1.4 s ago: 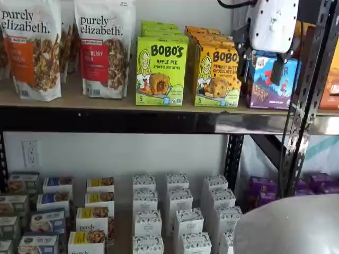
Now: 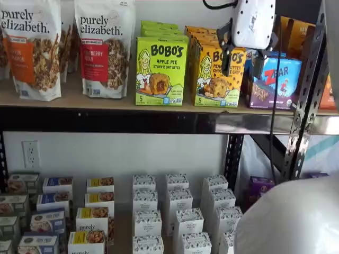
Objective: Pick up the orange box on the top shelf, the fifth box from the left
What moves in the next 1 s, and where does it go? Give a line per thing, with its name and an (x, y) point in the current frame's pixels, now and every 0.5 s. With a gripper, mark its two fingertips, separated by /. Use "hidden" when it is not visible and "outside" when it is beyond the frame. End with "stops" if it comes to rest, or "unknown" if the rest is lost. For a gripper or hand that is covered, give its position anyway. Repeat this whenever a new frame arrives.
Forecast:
robot gripper: (225, 75)/(257, 78) (217, 65)/(247, 69) (208, 55)/(237, 59)

